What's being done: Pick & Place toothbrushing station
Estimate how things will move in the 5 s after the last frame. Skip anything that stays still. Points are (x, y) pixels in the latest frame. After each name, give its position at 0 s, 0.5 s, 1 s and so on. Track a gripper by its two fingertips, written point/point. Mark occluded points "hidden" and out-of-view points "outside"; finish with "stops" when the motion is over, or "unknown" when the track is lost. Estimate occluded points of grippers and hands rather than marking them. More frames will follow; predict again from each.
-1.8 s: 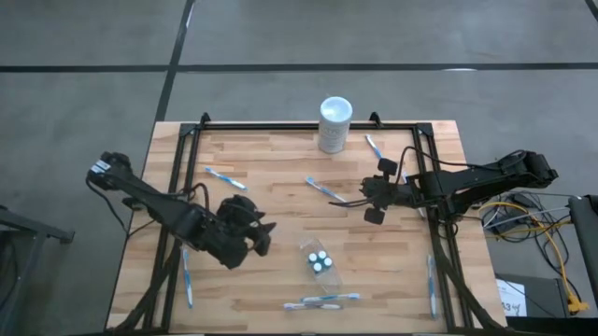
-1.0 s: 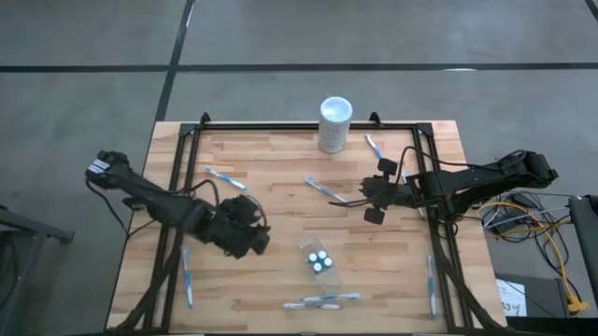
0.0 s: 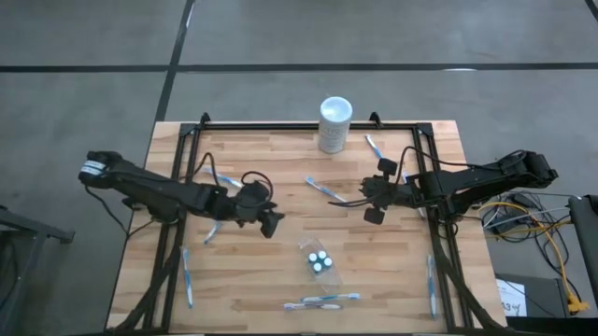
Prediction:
robot's left gripper: (275, 203)/(283, 212) (264, 189)/(271, 200) stops
robot's right gripper: (359, 190)/(360, 186) (359, 189)/(360, 185) (359, 189)/(359, 185) (360, 183)/(360, 179) (353, 190)/(354, 186) (350, 189)/(352, 186) (348, 188)/(350, 186) (349, 189)/(351, 186) (367, 192)/(369, 190) (327, 221)/(329, 219) (319, 230)/(321, 227)

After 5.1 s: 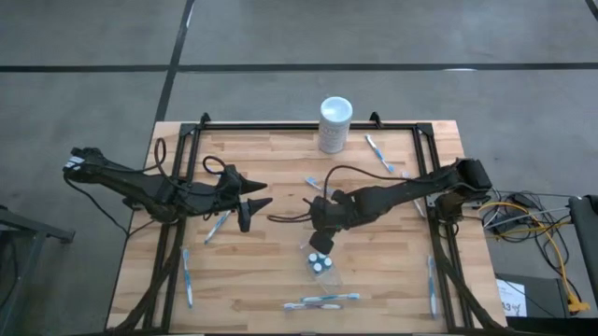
clear holder with small bottles: (320, 265) (320, 265) (320, 265) (320, 265) (320, 265) (320, 265) (320, 265) (321, 265) (324, 263) (326, 251) (325, 241)
robot's right gripper: (316, 227)/(318, 223) (317, 232)/(319, 228) (322, 242)/(324, 233) (327, 252)/(331, 245) (336, 271)/(341, 264) (337, 283)/(342, 275) (336, 280)/(341, 274) (333, 281)/(338, 275) (345, 271)/(346, 269) (348, 250)/(348, 249) (343, 238)/(344, 237)

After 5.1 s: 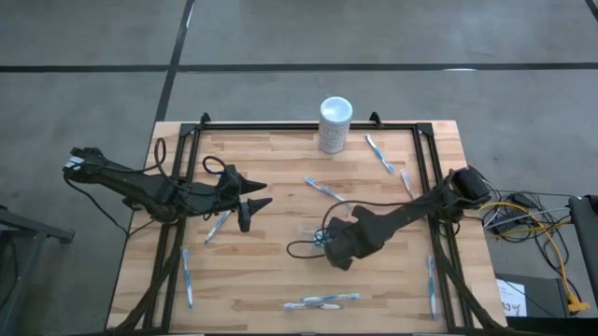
robot's right gripper: (342, 235)/(343, 234) (343, 230)/(345, 227) (352, 256)/(357, 249) (354, 291)/(359, 280) (368, 305)/(369, 292) (364, 309)/(362, 296) (355, 302)/(353, 290) (356, 304)/(354, 292) (351, 311)/(349, 299) stops

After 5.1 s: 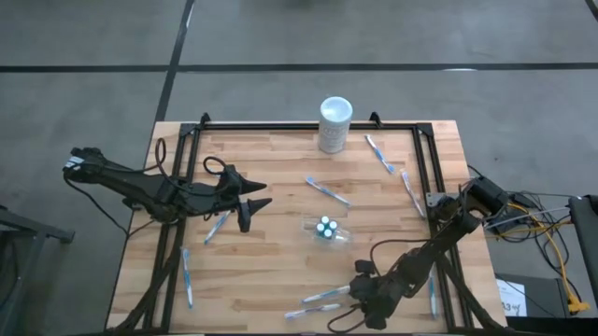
blue and white toothbrush: (330, 293) (332, 291) (335, 288) (335, 287) (334, 288) (334, 289) (335, 287) (338, 279) (346, 266) (354, 253) (360, 249)
robot's right gripper: (351, 307)/(349, 296) (354, 295)/(353, 283) (353, 287)/(352, 275) (353, 282)/(352, 271) (352, 284)/(351, 273) (356, 287)/(355, 280) (356, 285)/(356, 283) (356, 287)/(356, 287) (369, 274)/(369, 274) (382, 260)/(382, 260) (394, 255)/(394, 255)

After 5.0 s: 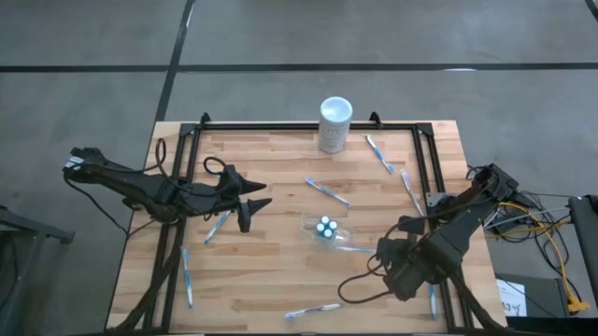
blue and white toothbrush: (360, 249) (360, 244) (355, 240) (351, 238) stops
robot's right gripper: (394, 255)/(394, 255) (395, 253)/(395, 252) (395, 246)/(395, 246) (390, 239)/(390, 239) (385, 240)/(386, 238) (382, 242)/(383, 238) (379, 243)/(380, 236) (372, 242)/(374, 233) (368, 242)/(373, 227) (384, 242)/(388, 226) (395, 268)/(403, 254)

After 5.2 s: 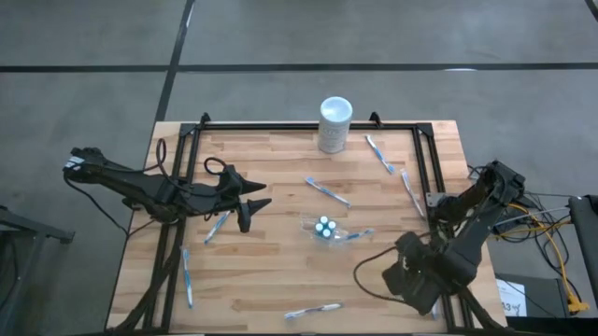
blue and white toothbrush: (432, 287) (432, 287) (432, 287) (432, 287) (432, 287) (432, 287) (433, 287) (434, 287) hidden hidden (412, 261)
robot's right gripper: (397, 268)/(410, 260) (408, 268)/(423, 265) (418, 266)/(434, 263) (421, 269)/(437, 267) (421, 283)/(434, 281) (428, 286)/(442, 284) (433, 288)/(437, 287) (432, 286)/(432, 286) (410, 275)/(410, 275) (410, 267)/(410, 267) (396, 255)/(396, 255)

